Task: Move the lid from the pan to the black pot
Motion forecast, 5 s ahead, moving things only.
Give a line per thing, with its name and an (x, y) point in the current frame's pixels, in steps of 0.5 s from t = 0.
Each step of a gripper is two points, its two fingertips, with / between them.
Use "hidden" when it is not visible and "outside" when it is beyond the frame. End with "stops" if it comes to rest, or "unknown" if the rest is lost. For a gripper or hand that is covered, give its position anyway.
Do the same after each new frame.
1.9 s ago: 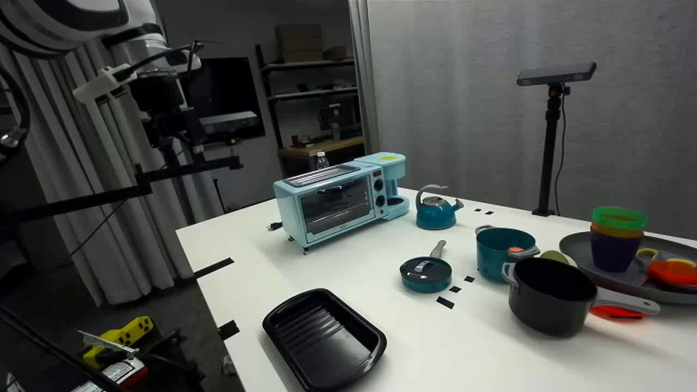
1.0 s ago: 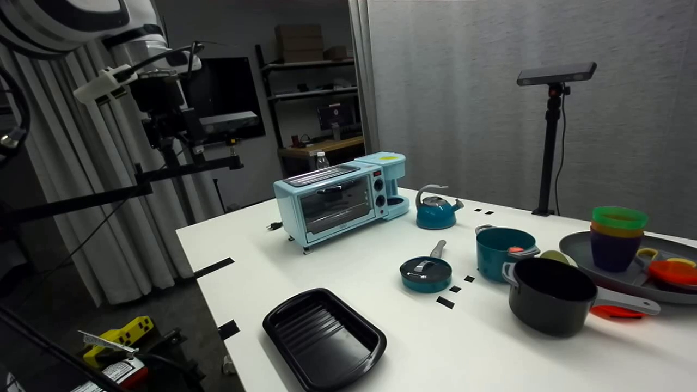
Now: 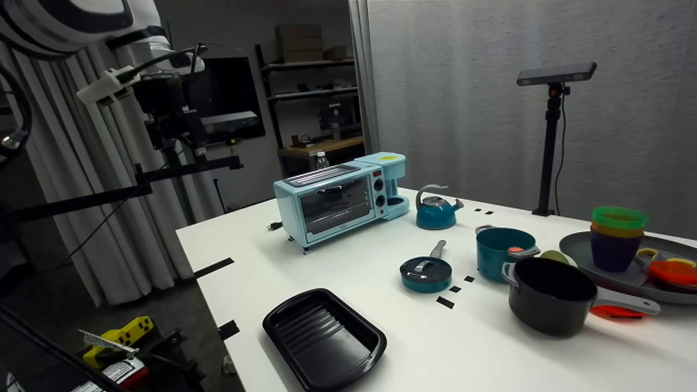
gripper: (203, 167)/(179, 169) (224, 167)/(202, 170) (250, 167)/(231, 168) (253, 167)/(234, 168) (268, 178)/(249, 177) (325, 201)/(301, 199) (372, 193)/(343, 195) (402, 205)/(372, 205) (421, 229)/(391, 225) (425, 241)/(395, 236) (426, 249)/(396, 244)

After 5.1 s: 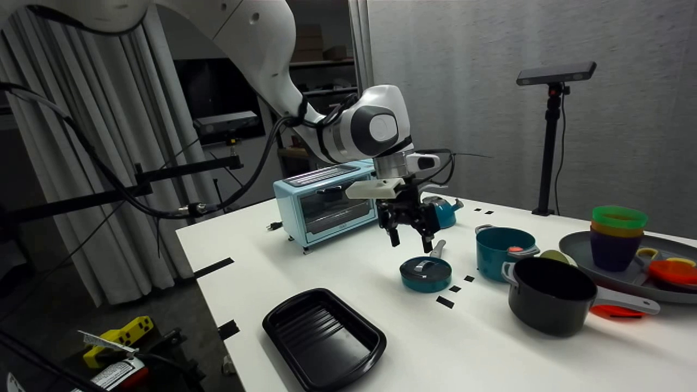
glass lid with gray handle: (426, 268) (426, 268) (426, 268) (429, 267) (433, 266) (435, 256) (433, 235) (454, 235) (472, 233) (484, 227) (496, 221)
gripper: (428, 251)/(398, 245) (438, 259)/(408, 252) (443, 267)/(413, 260) (440, 270)/(418, 264) (437, 266)/(432, 265) (437, 253)/(432, 252) (431, 229)/(426, 228) (450, 228)/(445, 227) (500, 236)/(495, 233) (514, 221)/(508, 218) (499, 215)/(492, 212)

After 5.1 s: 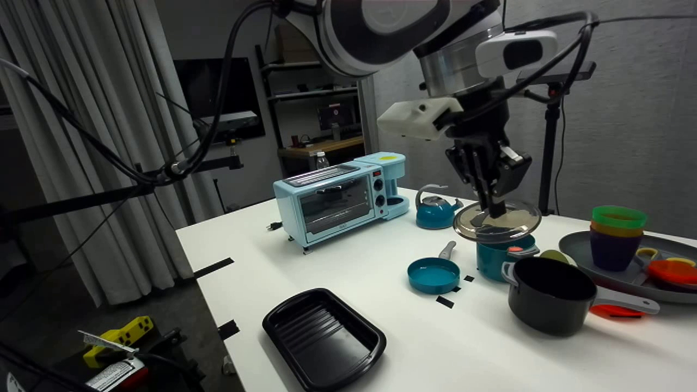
glass lid with gray handle: (498, 220) (496, 214) (502, 211) (506, 210) (506, 210) (508, 221) (544, 234) (549, 247) (554, 257) (558, 264) (559, 267)
gripper: (498, 215)/(491, 212) (497, 209)/(490, 206) (503, 206)/(496, 203) (507, 204)/(501, 201) (507, 205)/(501, 201) (508, 216)/(501, 213) (546, 229)/(539, 226) (560, 250)/(553, 247) (553, 253)/(546, 249) (561, 258)/(554, 255) (563, 263)/(556, 259)

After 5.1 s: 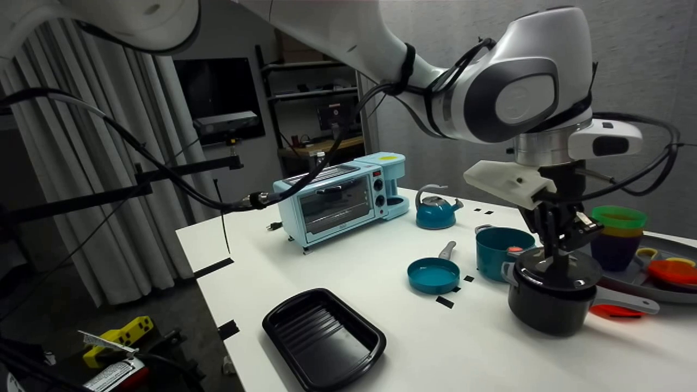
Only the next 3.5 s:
gripper: (561, 264)/(555, 260) (567, 273)/(539, 256) (575, 261)/(530, 238) (554, 205)/(511, 193) (513, 173)/(474, 168) (466, 165)/(432, 163) (435, 166)/(403, 164) (433, 169)/(402, 167)

